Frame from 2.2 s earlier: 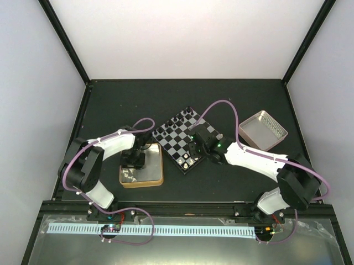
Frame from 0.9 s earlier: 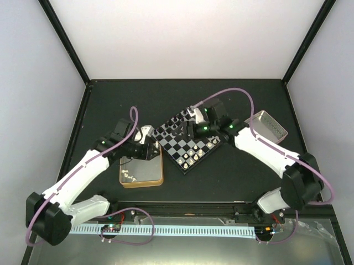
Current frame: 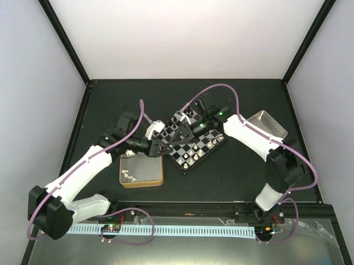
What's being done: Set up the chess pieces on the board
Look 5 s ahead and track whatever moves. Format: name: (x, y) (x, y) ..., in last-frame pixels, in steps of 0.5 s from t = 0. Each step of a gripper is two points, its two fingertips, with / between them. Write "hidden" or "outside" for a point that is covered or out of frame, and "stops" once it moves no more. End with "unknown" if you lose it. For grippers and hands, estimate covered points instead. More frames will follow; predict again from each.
white chess bishop: (170, 146) (181, 143) (194, 139) hidden hidden hidden hidden hidden (205, 149) stops
white chess pawn: (126, 175) (126, 175) (126, 175) (126, 175) (126, 175) (126, 175) (126, 175) (126, 175) (126, 175) (125, 177) (125, 182)
white chess pawn: (124, 171) (124, 171) (124, 171) (124, 171) (124, 171) (124, 171) (124, 171) (124, 171) (124, 171) (124, 173) (123, 179)
white chess pawn: (133, 179) (133, 179) (133, 179) (133, 179) (133, 179) (133, 179) (133, 179) (133, 179) (133, 179) (133, 181) (133, 186)
left gripper: (171, 146)/(172, 150) (163, 143)/(163, 148) (154, 139)/(153, 146) (152, 137)/(151, 145) (154, 136)/(153, 145) (155, 136)/(154, 145) (154, 137)/(153, 145) (153, 139)/(151, 146) (154, 141)/(150, 147) (153, 147)/(147, 152) (147, 155)/(140, 159)
right gripper: (170, 141)/(173, 145) (181, 139)/(183, 143) (194, 136)/(195, 141) (201, 140)/(202, 144) (204, 146)/(206, 150) (204, 147)/(206, 151) (205, 140)/(207, 145) (207, 132)/(209, 138) (211, 123)/(212, 130) (218, 117)/(219, 125) (218, 117)/(219, 125)

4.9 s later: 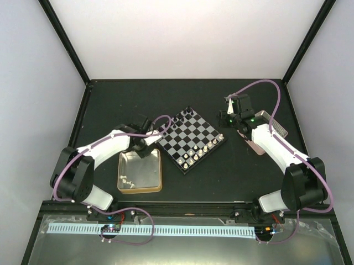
white chess pawn: (124, 181) (128, 190) (146, 186) (145, 180) (145, 177) (145, 177) (145, 176) (145, 171) (145, 166) (148, 154) (153, 147)
white chess pawn: (123, 177) (126, 187) (145, 182) (143, 178) (142, 175) (142, 175) (142, 174) (142, 170) (143, 165) (146, 153) (151, 147)
white chess pawn: (132, 185) (137, 191) (134, 189) (132, 186) stops
left gripper: (149, 153)/(142, 158) (140, 159)/(133, 165) (134, 162)/(127, 167) (130, 154)/(124, 159) (131, 143)/(127, 149) (139, 155)/(134, 162) (145, 169)/(137, 176) (144, 166)/(139, 171) (144, 163)/(141, 166) (147, 152)/(145, 155) (151, 145)/(149, 148)
right gripper: (219, 118)/(220, 125) (215, 115)/(217, 124) (214, 114)/(215, 123) (213, 115)/(214, 123) (212, 116)/(214, 123) (212, 119)/(214, 127) (211, 123)/(214, 131) (210, 123)/(213, 131) (209, 123)/(212, 131) (194, 128)/(197, 136) (173, 140)/(176, 149)

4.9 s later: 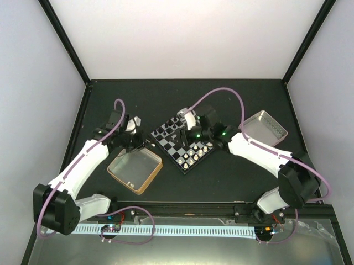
white chess pawn: (153, 145) (154, 158) (154, 160) (152, 158) (149, 157) (145, 157) (146, 145) (150, 136) (151, 133) (151, 133) (158, 129)
white chess pawn: (150, 145) (151, 159) (152, 160) (150, 159) (146, 157) (143, 156) (143, 144) (146, 136) (147, 133) (148, 135) (148, 136)
left gripper: (150, 143)/(149, 146) (151, 157)/(151, 160) (152, 158)/(151, 162) (151, 157)/(150, 160) (149, 154)/(148, 163) (145, 146)/(143, 161) (143, 135)/(143, 148) (144, 128)/(144, 139) (146, 131)/(146, 136) (147, 132)/(147, 137) (147, 134)/(148, 138)
right gripper: (175, 138)/(178, 147) (159, 151)/(162, 159) (153, 156)/(155, 161) (151, 156)/(153, 160) (149, 156)/(150, 159) (146, 155)/(147, 159) (148, 143)/(149, 146) (151, 134)/(152, 137) (152, 131)/(153, 135) (152, 131)/(153, 135) (165, 127)/(166, 130)

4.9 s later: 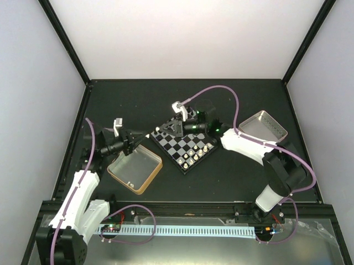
white chess pawn: (158, 129) hidden hidden (200, 145) stops
white chess pawn: (148, 136) (152, 137) (160, 133) (164, 131) (168, 129) (176, 126) hidden hidden hidden hidden (206, 140)
left gripper: (147, 134)/(147, 137) (150, 135)/(151, 139) (159, 130)/(159, 134) (163, 128)/(163, 132) (167, 126)/(167, 130) (180, 126)/(179, 130) (193, 131)/(191, 134) (206, 137)/(202, 139) (209, 139)/(205, 141) (209, 138)/(205, 141) (202, 132)/(197, 135)
right gripper: (159, 128)/(159, 131) (202, 125)/(204, 128) (199, 136)/(202, 137) (197, 141)/(201, 142) (199, 135)/(204, 137) (211, 127)/(215, 129) (221, 130)/(225, 133) (230, 132)/(234, 137) stops

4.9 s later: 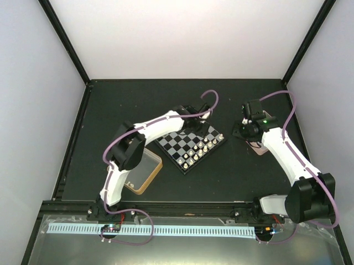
gold metal tin: (135, 168) (135, 168) (135, 168) (138, 162) (138, 155) (136, 153) (136, 153) (136, 154) (136, 154) (137, 154) (139, 154)
white chess pawn: (131, 184) (131, 184) (131, 184) (141, 177) (148, 167) (148, 163) (148, 163) (147, 165) (147, 165) (149, 164) (155, 158)
left gripper: (207, 134)/(202, 136) (173, 132)/(168, 133) (136, 144)/(131, 146) (129, 145)/(123, 147) (123, 146)/(118, 148) (125, 141)/(120, 144) (133, 134)/(129, 135) (139, 130)/(135, 131) (142, 132)/(138, 134) (141, 136)/(137, 137) (137, 138)/(132, 140)
right gripper: (232, 132)/(236, 137) (231, 132)/(235, 137) (229, 133)/(234, 138) (228, 132)/(233, 137) (227, 129)/(231, 133) (225, 125)/(230, 130) (225, 124)/(230, 128) (225, 122)/(230, 125) (224, 120)/(229, 124) stops

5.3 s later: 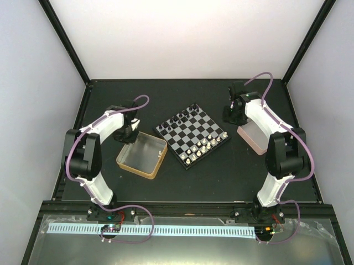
white chess pawn: (160, 153) (155, 148) (154, 146) (154, 146) (154, 146) (154, 146) (154, 146) hidden hidden hidden hidden
left gripper: (134, 141)/(130, 143) (127, 146)/(122, 149) (127, 139)/(122, 142) (150, 139)/(145, 142) (156, 139)/(151, 141) (157, 141)/(152, 143) (156, 143)/(152, 144) (156, 142)/(152, 143) (156, 140)/(153, 142) (179, 130)/(176, 131) (213, 129)/(210, 130)
right gripper: (223, 120)/(228, 124) (222, 121)/(227, 125) (223, 121)/(228, 125) (224, 123)/(229, 127) (225, 124)/(230, 128) (225, 125)/(230, 129) (225, 125)/(230, 130) (225, 126)/(230, 130) (226, 126)/(230, 131) (229, 129)/(234, 133) (240, 135)/(244, 140)

